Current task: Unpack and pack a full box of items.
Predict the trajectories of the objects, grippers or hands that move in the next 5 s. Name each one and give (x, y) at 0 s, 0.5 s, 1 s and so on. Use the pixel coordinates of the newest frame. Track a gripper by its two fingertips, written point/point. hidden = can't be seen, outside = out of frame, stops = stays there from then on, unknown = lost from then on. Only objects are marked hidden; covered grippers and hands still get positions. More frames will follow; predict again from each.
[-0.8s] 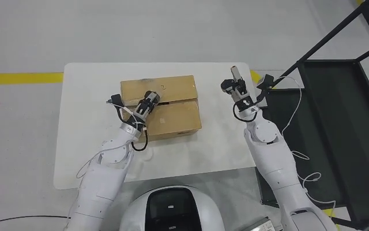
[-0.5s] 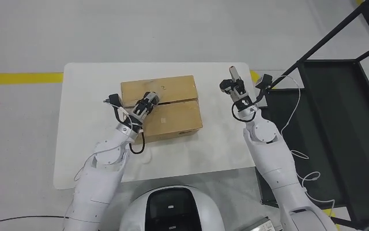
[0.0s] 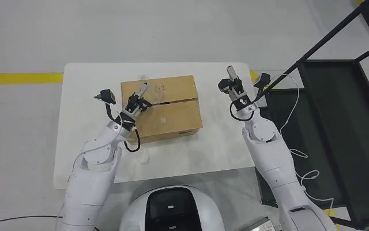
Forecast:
clear packing tape strip: (148, 98) (148, 98) (148, 98) (149, 98) (150, 98) (155, 100) stops
robot's left gripper: (149, 98)/(146, 84) (130, 97)/(123, 80) (130, 96)/(127, 78) (142, 98)/(142, 80) (155, 97)/(158, 80) (173, 95)/(176, 83) (146, 92)/(136, 81) (86, 87)/(63, 74) (70, 96)/(42, 84) (69, 94)/(39, 82) (66, 91)/(36, 80)
robot's right gripper: (231, 66)/(222, 79) (228, 67)/(221, 80) (226, 68)/(219, 81) (226, 67)/(219, 80) (226, 67)/(219, 80) (222, 68)/(216, 81) (209, 67)/(202, 78) (194, 72)/(189, 84) (170, 76)/(168, 88) (157, 77)/(158, 89) (115, 90)/(128, 103)

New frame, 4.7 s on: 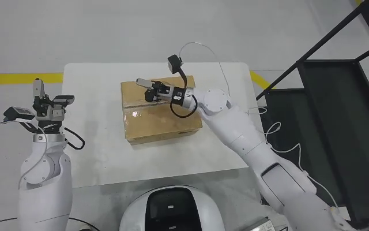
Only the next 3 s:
robot's right gripper: (138, 80)/(145, 93) (107, 93)/(122, 105) (109, 90)/(126, 104) (115, 89)/(134, 103) (134, 85)/(150, 102) (163, 79)/(174, 97) (195, 75)/(202, 96)

